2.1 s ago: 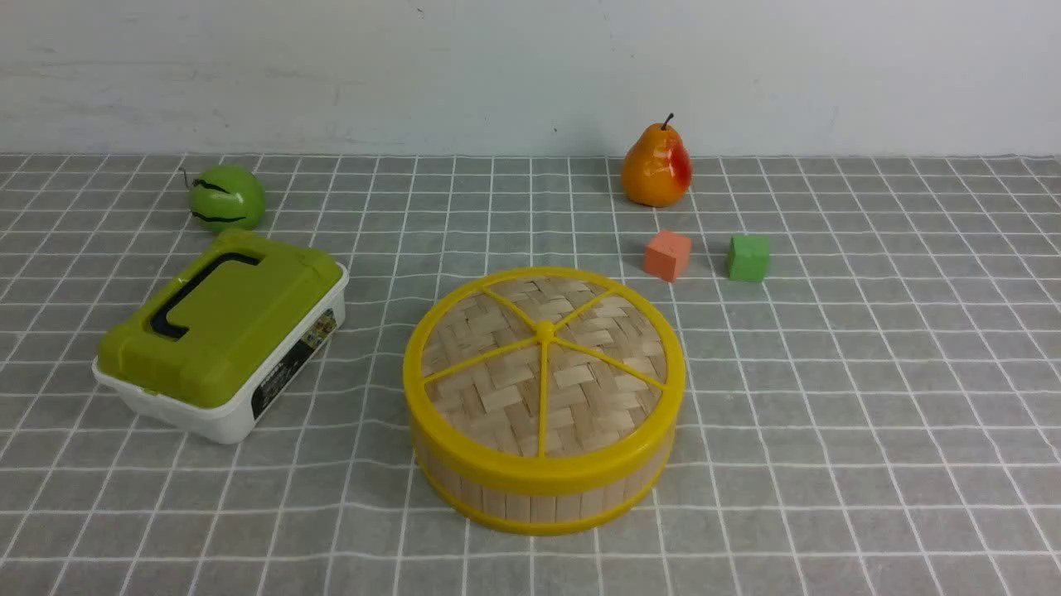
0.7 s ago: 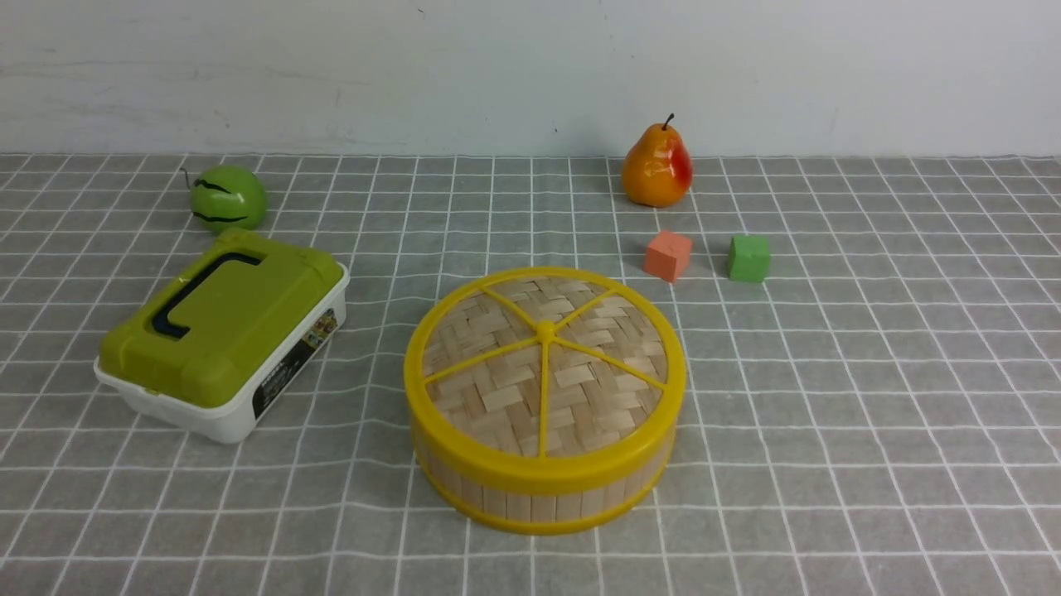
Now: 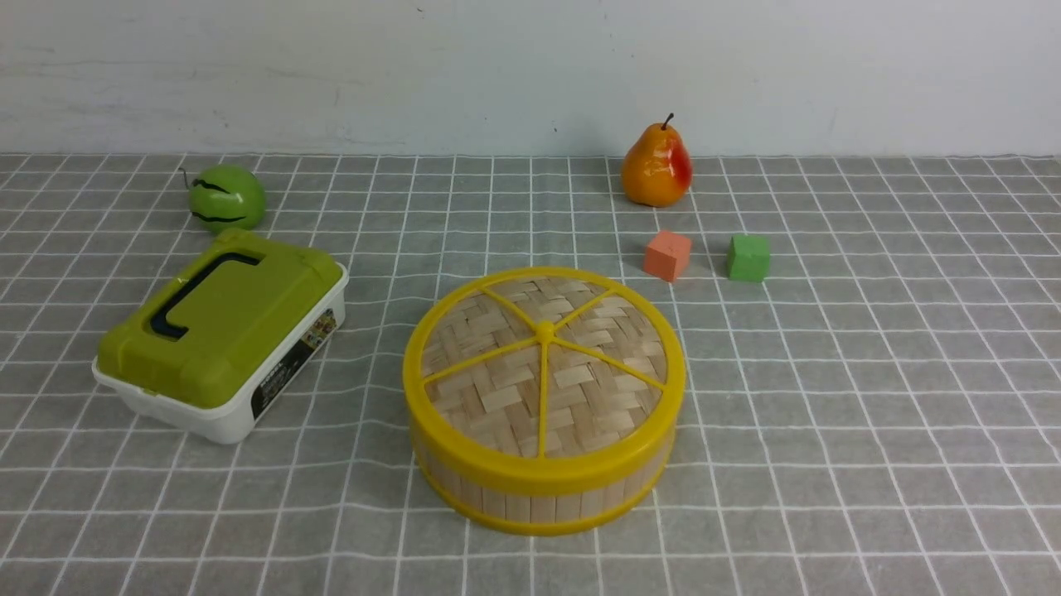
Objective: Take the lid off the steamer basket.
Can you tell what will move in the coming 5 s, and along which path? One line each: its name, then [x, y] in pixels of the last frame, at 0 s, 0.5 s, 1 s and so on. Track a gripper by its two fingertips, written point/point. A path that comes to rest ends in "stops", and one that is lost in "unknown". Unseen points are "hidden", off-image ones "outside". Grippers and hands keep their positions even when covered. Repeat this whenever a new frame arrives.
yellow-rimmed woven steamer lid: [545, 374] [545, 374] [545, 374] [545, 374] [545, 374] [545, 374] [545, 374] [545, 374] [567, 275] [645, 186] [759, 333]
robot's right gripper: outside outside outside outside outside [895, 292]/[898, 290] [575, 295]/[611, 271] [527, 339]/[573, 313] [539, 304]/[550, 298] [746, 24]/[761, 17] [881, 331]/[895, 328]

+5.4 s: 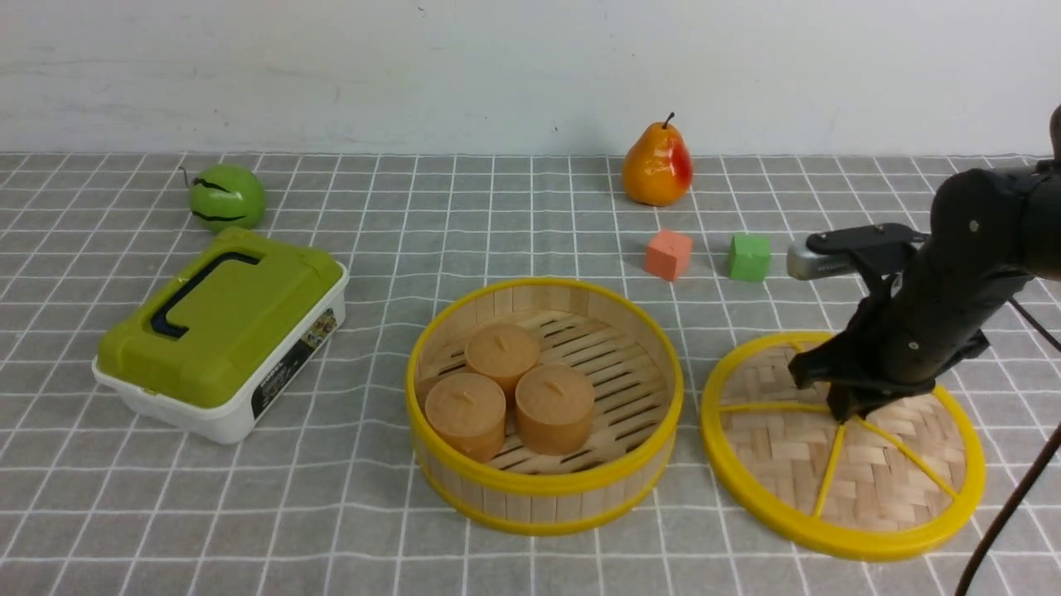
robot's right gripper: [838, 405]/[852, 403] [880, 294]/[957, 283] outside outside outside outside outside outside stops

